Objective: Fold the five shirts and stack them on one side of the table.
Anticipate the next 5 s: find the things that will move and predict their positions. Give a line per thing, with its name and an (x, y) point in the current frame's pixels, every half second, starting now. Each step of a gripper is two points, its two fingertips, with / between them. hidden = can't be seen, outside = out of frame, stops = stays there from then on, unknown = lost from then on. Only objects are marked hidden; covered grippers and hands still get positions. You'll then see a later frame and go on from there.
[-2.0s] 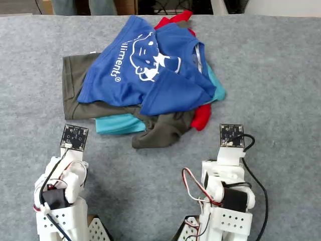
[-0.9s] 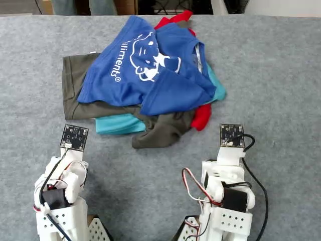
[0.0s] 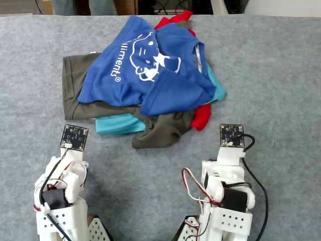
blue T-shirt: (150, 71) (150, 71) (150, 71) (150, 71) (150, 71) (148, 68) (112, 77) (83, 130) (78, 148) (78, 148) (69, 165)
left gripper: (77, 164)/(80, 165) (81, 157)/(86, 158) (80, 130)/(91, 131) (102, 93)/(127, 98) (117, 76)/(127, 78) (116, 65)/(121, 65) (66, 73)/(70, 74) (37, 144)/(43, 143) (43, 132)/(82, 120) (95, 134)/(120, 141) (83, 145)/(87, 146)

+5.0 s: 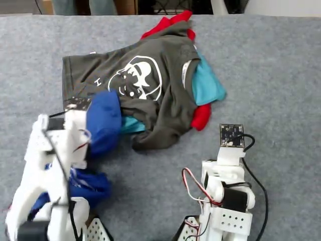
blue T-shirt: (69, 165) (67, 169) (66, 173) (65, 174) (64, 175) (64, 175) (64, 175) (65, 172) stops
dark olive T-shirt: (136, 84) (136, 84) (136, 84) (118, 84) (87, 83) (59, 84) (44, 91) (43, 94) stops
turquoise T-shirt: (159, 95) (159, 95) (159, 95) (140, 94) (110, 92) (82, 92) (61, 98) (55, 100) (55, 100) (52, 98) (55, 100)
white T-shirt: hidden hidden hidden hidden hidden (146, 87) (146, 87) (145, 85) (138, 75) (35, 58) (18, 79)
left gripper: (83, 145)/(87, 146) (96, 128)/(112, 135) (109, 111)/(137, 125) (86, 100)/(110, 111) (38, 93)/(50, 96) (0, 91)/(1, 87) (24, 103)/(30, 97) (117, 85)/(142, 96) (106, 83)/(110, 84) (0, 70)/(0, 67) (0, 93)/(18, 83)

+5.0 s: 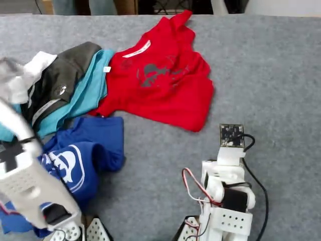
blue T-shirt: (65, 172) (65, 172) (65, 172) (65, 172) (65, 172) (65, 172) (65, 172) (65, 172) (65, 172) (65, 171) (64, 162)
dark olive T-shirt: (43, 94) (43, 94) (42, 94) (41, 95) (40, 95) (40, 95) (21, 89) (19, 93) (16, 97) (14, 100) (14, 100)
turquoise T-shirt: (55, 100) (55, 100) (52, 100) (44, 100) (46, 96) (46, 96) (21, 91) (19, 94) (17, 96) (15, 98) (15, 98)
red T-shirt: (156, 79) (156, 79) (121, 75) (45, 68) (24, 83) (23, 85) (4, 65) hidden hidden hidden hidden
left gripper: (0, 93)/(18, 83) (115, 75)/(140, 83) (83, 80)/(87, 80) (0, 74)/(0, 72) (0, 98)/(0, 88) (36, 87)/(67, 90) (3, 93)/(8, 90) (25, 109)/(37, 109) (48, 125)/(66, 128) (71, 142)/(95, 147) (88, 109)/(92, 110)

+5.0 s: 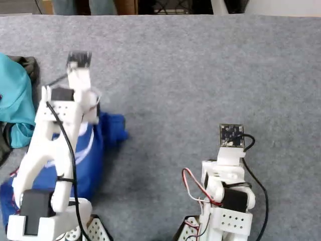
blue T-shirt: (64, 162) (111, 125) (115, 127) (119, 129) (103, 125) (80, 127) (86, 131) (91, 135) (91, 135) (93, 124) (95, 122)
left gripper: (88, 109)/(92, 110) (154, 95)/(159, 97) (121, 112)/(134, 122) (88, 130)/(110, 148) (73, 128)/(78, 130) (38, 123)/(43, 124) (48, 134)/(53, 135) (58, 145)/(63, 147) (58, 143)/(63, 145) (62, 110)/(66, 112) (66, 102)/(70, 103)

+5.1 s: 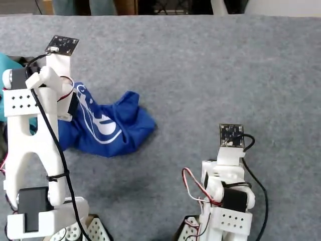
blue T-shirt: (95, 122) (101, 108) (97, 98) (97, 116) (100, 121) (100, 121) (100, 121) (100, 121) (101, 121) (135, 104) (159, 97)
left gripper: (66, 101)/(70, 103) (78, 90)/(82, 92) (74, 88)/(78, 89) (70, 112)/(76, 113) (74, 124)/(83, 125) (74, 124)/(81, 124) (70, 124)/(75, 124) (64, 124)/(69, 124) (58, 124)/(63, 124) (78, 105)/(83, 105) (94, 94)/(103, 96)
right gripper: (221, 163)/(225, 163) (221, 163)/(225, 163) (221, 163)/(225, 163) (221, 163)/(225, 163) (207, 156)/(220, 155) (180, 141)/(213, 136) (165, 129)/(201, 123) (160, 121)/(183, 116) (155, 112)/(165, 109) (201, 95)/(205, 94) (248, 83)/(256, 83)

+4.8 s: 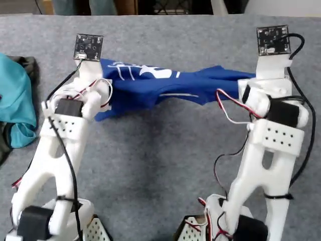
blue T-shirt: (168, 88) (146, 110) (144, 110) (146, 107) (160, 106) (181, 105) (181, 105) (181, 105) (183, 104) stops
left gripper: (100, 86)/(104, 87) (85, 105)/(100, 110) (67, 110)/(101, 111) (66, 111)/(101, 109) (60, 113)/(95, 108) (52, 115)/(87, 108) stops
right gripper: (249, 82)/(253, 82) (246, 84)/(260, 84) (153, 118)/(160, 104) (177, 111)/(181, 103) (211, 101)/(214, 97) (226, 98)/(229, 92) (190, 111)/(193, 102) (164, 120)/(168, 109) (180, 112)/(184, 99) (188, 119)/(192, 101) (169, 136)/(172, 127)

